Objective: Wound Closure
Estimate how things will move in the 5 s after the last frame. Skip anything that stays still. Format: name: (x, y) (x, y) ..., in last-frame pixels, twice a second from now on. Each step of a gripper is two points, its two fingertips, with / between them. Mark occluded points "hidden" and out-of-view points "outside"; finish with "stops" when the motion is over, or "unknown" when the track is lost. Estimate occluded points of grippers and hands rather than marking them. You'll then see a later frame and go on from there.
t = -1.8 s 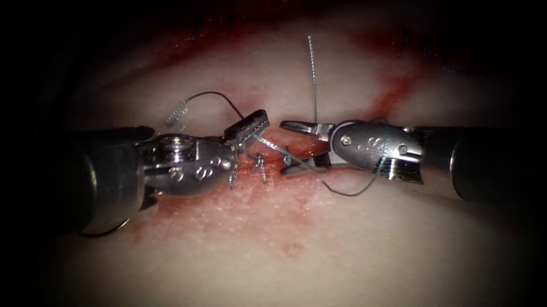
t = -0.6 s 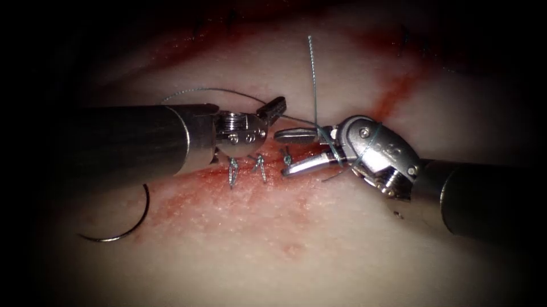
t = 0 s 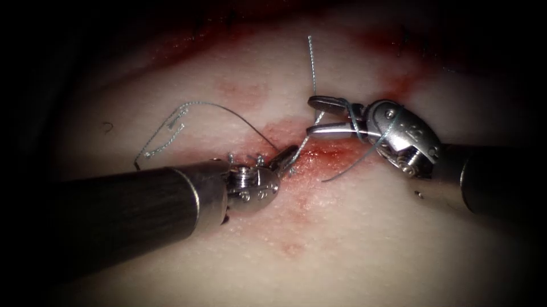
curved suture needle: (127, 209) (129, 207) (127, 207) (122, 208) (122, 209) (123, 211) (125, 213) (128, 207) (141, 177) (155, 141) (168, 110)
long blue suture thread: (285, 135) (288, 137) (288, 129) (285, 117) (281, 112) (278, 111) (273, 106) (264, 92) (272, 85) (284, 81) (295, 83)
longer thread scrap: (166, 142) (166, 142) (166, 142) hidden hidden hidden (166, 142) (166, 142) (177, 124) (191, 103) (200, 89)
short twisted thread scrap: (177, 119) (181, 121) (169, 118) (168, 115) (168, 112) hidden hidden (161, 106) (164, 97) (169, 87) (175, 79)
left gripper: (294, 147)/(297, 152) (311, 151)/(315, 156) (301, 128)/(304, 134) (302, 111)/(305, 118) (300, 104)/(303, 111) (290, 91)/(292, 98) (276, 68)/(279, 77) (268, 12)/(271, 19) outside outside outside
right gripper: (309, 101)/(307, 131) (302, 90)/(291, 117) (315, 71)/(291, 97) (315, 62)/(291, 84) (304, 63)/(292, 75) (303, 84)/(300, 89) (310, 120)/(306, 126) (310, 153)/(306, 159) (314, 173)/(309, 180) (317, 192)/(313, 200) (318, 208)/(313, 216)

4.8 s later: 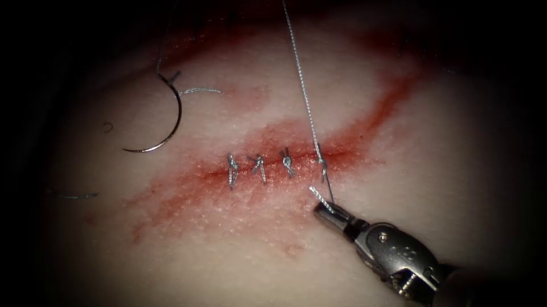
curved suture needle: (164, 119) (173, 97) (179, 78) (183, 75) (184, 76) (192, 75) (199, 74) (197, 96) (192, 101) (189, 102) (187, 102)
long blue suture thread: (291, 78) (300, 90) (306, 101) (308, 109) (307, 111) (303, 113) (300, 115) (300, 129) (299, 130) (301, 132) (303, 134)
short twisted thread scrap: (172, 80) (181, 78) (188, 77) (190, 79) (190, 79) (189, 76) stops
left gripper: outside outside outside outside outside outside (236, 74)/(240, 85) (250, 124)/(253, 134) (267, 136)/(270, 145) (277, 134)/(280, 143) (286, 128)/(289, 138)
right gripper: (319, 204)/(315, 211) (316, 214)/(312, 222) (315, 224)/(310, 232) (313, 240)/(309, 248) (315, 238)/(311, 246) (325, 213)/(322, 222) (335, 188)/(333, 198) (321, 124)/(320, 133) (300, 105)/(300, 115) (299, 129)/(302, 138) (303, 163)/(309, 172)

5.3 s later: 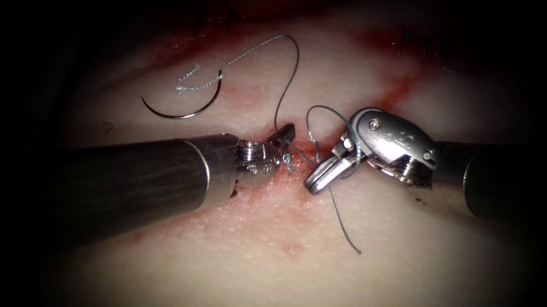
curved suture needle: (185, 101) (185, 101) (185, 101) (185, 101) (187, 93) (192, 80) (197, 86) (196, 120) (197, 138) (198, 149) (198, 155)
long blue suture thread: (305, 136) (306, 142) (305, 144) (304, 144) (301, 150) (281, 176) (257, 215) (256, 226) (261, 220) (266, 214) (269, 215)
longer thread scrap: (199, 85) (199, 85) (199, 85) (199, 85) (200, 85) (204, 83) (210, 85) (212, 93) (215, 100) (216, 106) (216, 107)
short twisted thread scrap: (189, 73) (189, 73) (189, 73) (189, 73) (189, 73) (192, 71) (198, 71) (196, 91) (197, 104) (198, 113) (198, 114)
left gripper: (291, 125)/(294, 135) (290, 124)/(292, 134) (288, 125)/(290, 135) (286, 127)/(288, 137) (273, 171)/(276, 181) (233, 238)/(236, 248) outside outside outside outside outside
right gripper: (306, 183)/(313, 193) (326, 227)/(360, 241) (334, 246)/(367, 260) (334, 251)/(347, 257) (327, 217)/(335, 223) (322, 171)/(329, 177) (316, 144)/(322, 150) (317, 124)/(323, 132) (310, 100)/(315, 108) (303, 81)/(307, 88) (306, 83)/(310, 92)

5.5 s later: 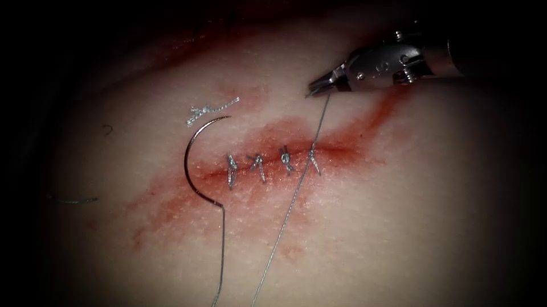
long blue suture thread: (272, 217) (296, 211) (309, 180) (317, 145) (321, 141) (324, 145) (328, 146) (328, 149) (327, 151) (324, 151) (321, 145)
left gripper: outside outside (253, 198)/(257, 212) (264, 104)/(268, 118) (285, 84)/(289, 96) (304, 106)/(307, 115) (315, 128)/(318, 136) (321, 124)/(324, 132) (324, 123)/(327, 130) (321, 123)/(324, 130) (298, 114)/(302, 122)
right gripper: (309, 86)/(313, 95) (327, 70)/(342, 109) (338, 65)/(348, 116) (325, 111)/(331, 139) (315, 114)/(316, 125) (309, 83)/(307, 94) (315, 60)/(309, 70) (339, 70)/(323, 80) (347, 79)/(326, 88) (327, 78)/(317, 83) (326, 71)/(322, 76)

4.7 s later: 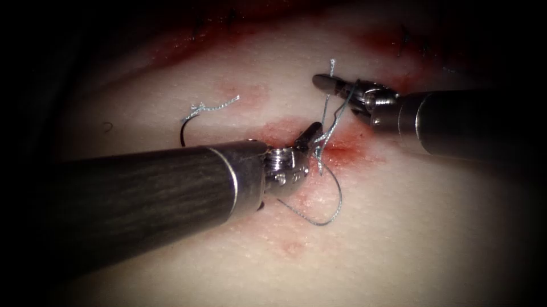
curved suture needle: (200, 156) (198, 156) (194, 149) (189, 168) (305, 172) (277, 148) (273, 138) (276, 137) (278, 137) stops
long blue suture thread: (323, 150) (320, 142) (294, 139) (269, 111) (261, 85) (257, 90) (249, 85) (252, 86) (267, 94) (285, 104) (286, 105)
longer thread scrap: (216, 106) (216, 106) (216, 106) (216, 106) (209, 102) (192, 89) stops
short twisted thread scrap: (193, 113) (191, 116) hidden (153, 142) (373, 277) stops
left gripper: (319, 123)/(322, 130) (285, 108)/(288, 117) (235, 82)/(238, 91) (203, 24)/(205, 31) outside outside outside outside outside outside outside
right gripper: (317, 76)/(313, 80) (332, 67)/(327, 73) (317, 108)/(314, 116) (319, 148)/(316, 156) (328, 183)/(326, 193) (341, 198)/(338, 207) (342, 191)/(340, 201) (349, 189)/(346, 199) (354, 190)/(346, 212) (359, 191)/(345, 228) (363, 155)/(345, 196)

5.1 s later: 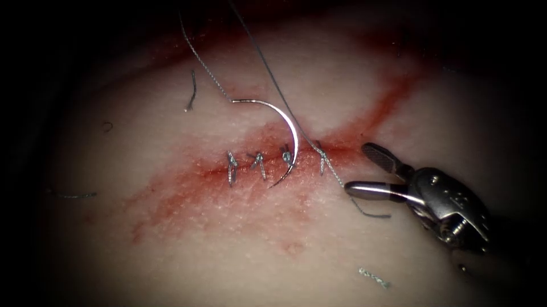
curved suture needle: (279, 133) (280, 132) (281, 133) (283, 138) (283, 148) (260, 151) (212, 144) (165, 137) (136, 133) stops
long blue suture thread: (285, 105) (284, 103) (287, 104) (285, 100) (302, 75) (314, 60) (264, 93) (213, 127) (205, 126) (260, 76) (304, 35)
right gripper: (363, 146)/(344, 188) (323, 129)/(306, 168) (304, 115)/(286, 153) (284, 114)/(270, 140) (278, 112)/(265, 135) (294, 119)/(275, 160) (325, 149)/(307, 194) (357, 179)/(339, 227) (384, 196)/(368, 247) (405, 195)/(391, 245) (422, 194)/(409, 243)

